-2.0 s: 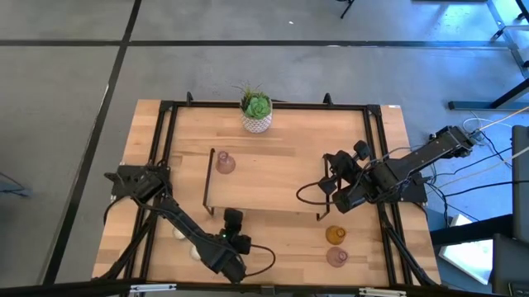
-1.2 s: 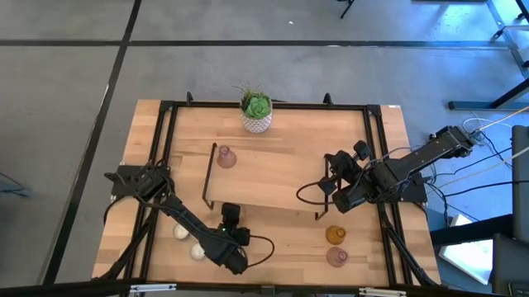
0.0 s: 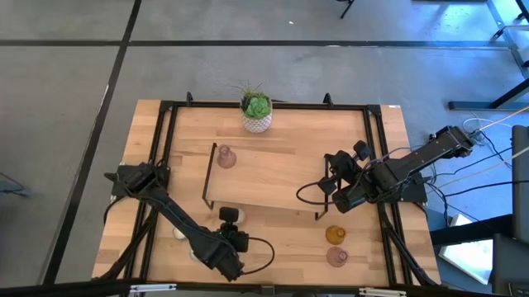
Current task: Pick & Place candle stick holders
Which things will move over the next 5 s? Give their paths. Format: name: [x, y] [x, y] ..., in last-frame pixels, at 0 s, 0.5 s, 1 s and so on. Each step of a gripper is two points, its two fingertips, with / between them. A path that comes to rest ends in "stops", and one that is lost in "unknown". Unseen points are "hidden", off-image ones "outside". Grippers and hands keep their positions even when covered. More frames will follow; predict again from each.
white votive candle: [236, 216] [236, 216] [236, 216] [236, 219] [238, 227] [240, 236] hidden hidden hidden hidden hidden
robot's left gripper: [237, 229]/[237, 229] [240, 223]/[239, 229] [239, 223]/[239, 228] [238, 226]/[237, 229] [237, 230]/[237, 230] [240, 244]/[240, 244] [242, 222]/[242, 222] [250, 196]/[250, 196] [239, 194]/[239, 194] [239, 189]/[239, 189] [239, 189]/[239, 189]

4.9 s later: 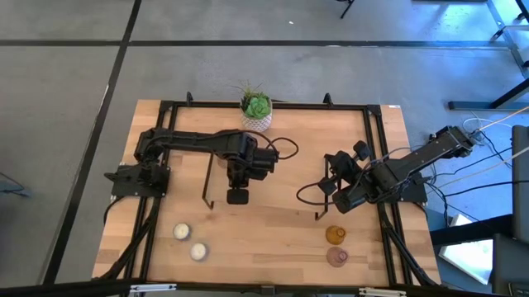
robot's left gripper: [240, 187]/[240, 187] [235, 192]/[235, 192] [219, 191]/[219, 191] [220, 188]/[220, 188] [218, 184]/[219, 189] [232, 198]/[231, 205] [226, 227]/[225, 235] [226, 181]/[230, 187] [248, 192]/[248, 198] [253, 233]/[250, 239] [255, 236]/[252, 241]
robot's right gripper: [326, 156]/[326, 156] [327, 157]/[327, 157] [325, 155]/[325, 155] [325, 155]/[325, 155] [325, 155]/[325, 155] [325, 155]/[325, 155] [322, 173]/[322, 173] [332, 214]/[332, 214] [361, 217]/[362, 217] [353, 251]/[353, 249] [347, 268]/[347, 266]

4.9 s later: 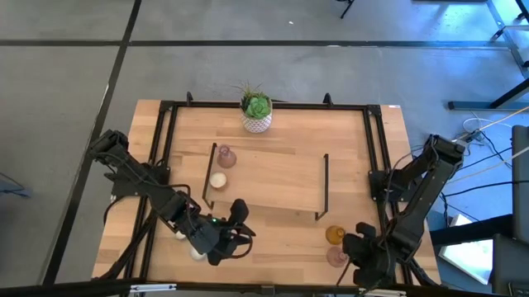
wooden riser shelf with black handles: [268, 178] [268, 178] [268, 178] [279, 182] [298, 189] stops
pink glass candlestick holder: [226, 157] [226, 157] [226, 157] [241, 163] [264, 172] stops
white votive candle: [218, 180] [218, 180] [218, 180] [232, 186] [256, 196] stops
robot's left gripper: [255, 236]/[252, 241] [256, 238]/[253, 244] [254, 241]/[250, 247] [254, 241]/[250, 247] [254, 241]/[250, 246] [253, 241]/[249, 246] [253, 240]/[249, 246] [259, 221]/[257, 226] [260, 222]/[259, 224] [259, 224]/[259, 224] [256, 229]/[256, 229]
robot's right gripper: [350, 263]/[350, 262] [324, 270]/[323, 269] [293, 238]/[293, 235] [309, 240]/[311, 230] [317, 241]/[320, 231] [307, 262]/[306, 251] [334, 224]/[335, 220] [350, 215]/[350, 215] [348, 206]/[348, 206] [351, 170]/[351, 170] [370, 179]/[370, 179]

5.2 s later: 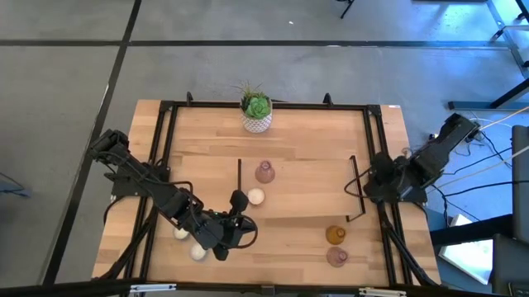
wooden riser shelf with black handles: [298, 189] [298, 189] [293, 189] [285, 189] [276, 190] stops
pink glass candlestick holder: [264, 172] [264, 172] [260, 172] [253, 171] [243, 171] stops
white votive candle: [256, 196] [256, 196] [251, 196] [248, 196] hidden [227, 194] stops
robot's left gripper: [257, 228]/[257, 228] [257, 227]/[257, 227] [257, 227]/[257, 227] [257, 227]/[257, 227] [256, 211]/[256, 211] [260, 213]/[260, 213] [258, 216]/[258, 216] [236, 210]/[236, 210] stops
robot's right gripper: [373, 183]/[373, 183] [368, 192]/[368, 192] [359, 191]/[359, 191] [346, 190]/[346, 190] [334, 194]/[334, 194] [338, 189]/[338, 189] [316, 169]/[316, 169] [269, 163]/[269, 163] [256, 170]/[256, 170] [249, 173]/[249, 173] [246, 172]/[246, 172]

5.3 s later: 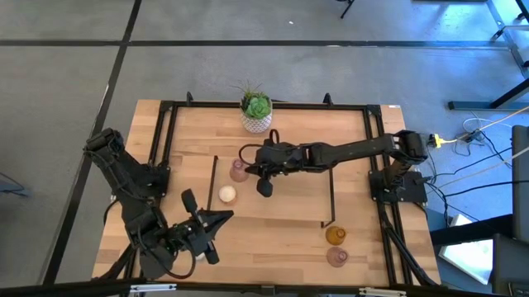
robot's right gripper: [245, 170]/[245, 170] [244, 169]/[244, 169] [243, 166]/[243, 166] [239, 171]/[239, 171] [251, 167]/[251, 167] [299, 209]/[299, 209] [353, 257]/[353, 257] [362, 240]/[363, 238] [356, 229]/[360, 218] [356, 221]/[359, 210] [352, 229]/[355, 219]

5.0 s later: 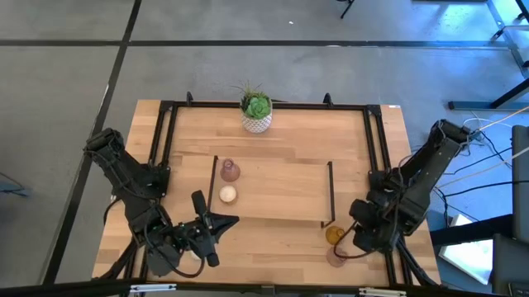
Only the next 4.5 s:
amber glass candlestick holder: [336, 235] [336, 235] [336, 235] [336, 235] [337, 236] [338, 236] [341, 232] [350, 223] [346, 210] [334, 196]
robot's right gripper: [352, 229]/[355, 219] [345, 229]/[348, 220] [344, 233]/[347, 225] [342, 232]/[345, 224] [342, 232]/[344, 225] [342, 232]/[345, 225] [344, 235]/[346, 232] [354, 225]/[354, 223] [359, 211]/[359, 209] [345, 192]/[345, 191]

